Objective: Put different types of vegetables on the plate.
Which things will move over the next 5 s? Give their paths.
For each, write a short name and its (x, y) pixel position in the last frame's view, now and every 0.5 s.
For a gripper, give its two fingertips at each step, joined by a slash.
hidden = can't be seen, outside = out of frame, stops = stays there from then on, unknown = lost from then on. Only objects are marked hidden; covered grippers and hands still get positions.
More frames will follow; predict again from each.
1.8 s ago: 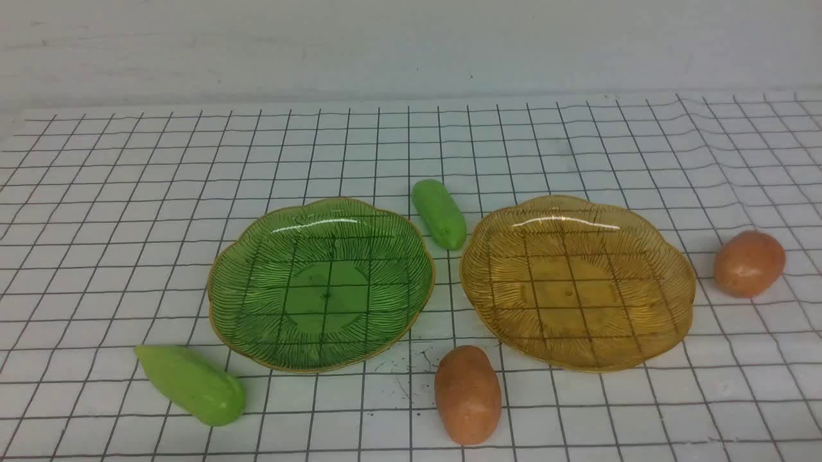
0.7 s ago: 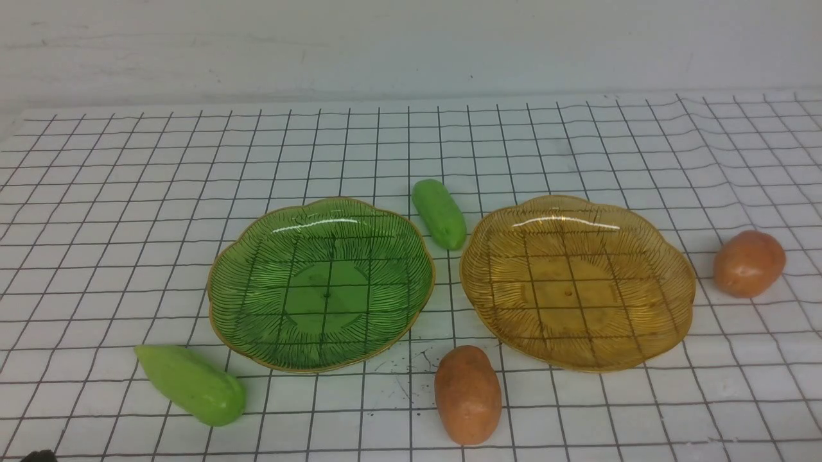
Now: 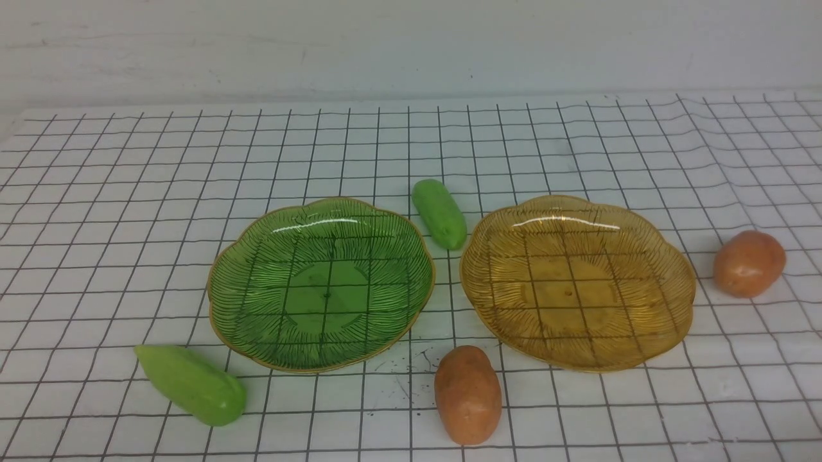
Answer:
pointed green gourd: (193, 384) (193, 384) (193, 384) (193, 384) (193, 384) (192, 370) (192, 335) (258, 272) (314, 250) (324, 258) (325, 258)
brown potato: (467, 394) (467, 394) (467, 394) (467, 394) (467, 394) (467, 394) (467, 394) (467, 394) (467, 394) (463, 395) (494, 366)
robot's left gripper: outside outside (105, 361)/(105, 361) (132, 334)/(167, 322) (143, 362)/(204, 336) (157, 386)/(208, 361) (145, 398)/(192, 383) (257, 222)/(295, 224) (288, 243)/(337, 248) (298, 249)/(338, 247) (307, 276)/(318, 276)
robot's right gripper: outside outside outside outside (797, 339)/(797, 339) (794, 332)/(794, 332) (792, 340)/(792, 340) (725, 307)/(725, 307) (534, 357)/(553, 352) (461, 381)/(525, 378) (442, 387)/(495, 388)

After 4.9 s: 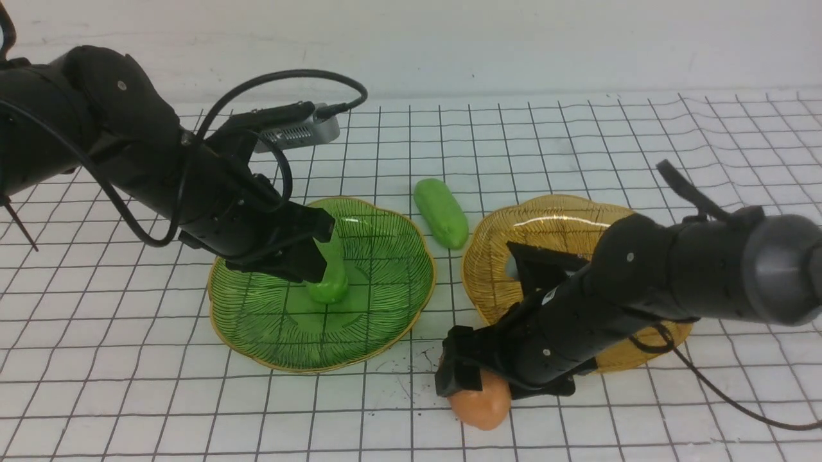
brown potato: (477, 382) (563, 301) (609, 268) (593, 305) (611, 303) (624, 301) stops
brown potato: hidden hidden (750, 263) (750, 263) (747, 262) (737, 260) (698, 251) (659, 242) (605, 234) (548, 257) (536, 280)
robot's left gripper: (306, 274)/(320, 274) (306, 283)/(314, 283) (324, 283)/(332, 285) (308, 298)/(315, 300) (289, 305)/(296, 308) (285, 306)/(292, 309) (287, 305)/(294, 308) (292, 314)/(299, 317) (334, 337)/(334, 337) (396, 146)/(396, 146) (425, 149)/(432, 149)
robot's right gripper: (440, 383)/(502, 386) (529, 334)/(579, 327) (576, 280)/(625, 275) (613, 241)/(675, 238) (761, 208)/outside (725, 240)/(775, 273) (725, 207)/(768, 231) (602, 222)/(644, 229) (611, 195)/(659, 199) outside outside

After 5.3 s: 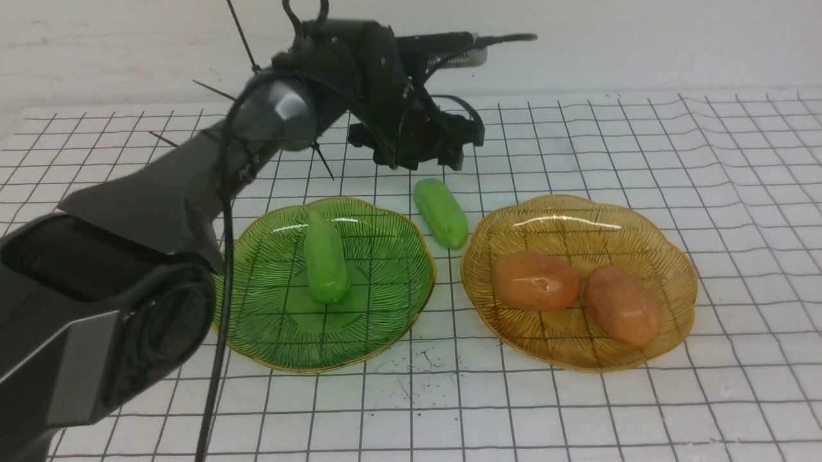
green gourd: (439, 213) (441, 216) (426, 163) (394, 180) (360, 269) (362, 299) stops
robot's left gripper: (423, 163)/(459, 163) (418, 208)/(468, 210) (449, 181)/(480, 184) (373, 136)/(409, 143) (338, 276)/(373, 285) (335, 279)/(381, 291) (317, 196)/(317, 196) (72, 256)/(72, 256) outside outside (72, 443)/(72, 443)

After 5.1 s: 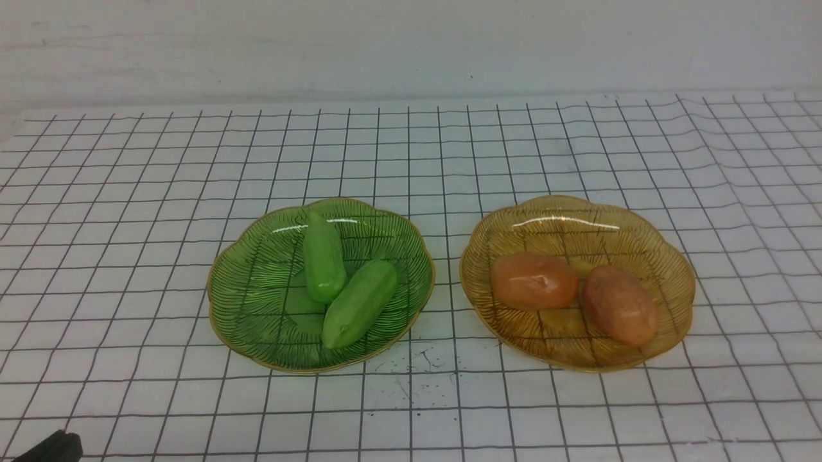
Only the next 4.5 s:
robot's left gripper: (74, 448)/(74, 448) outside stops

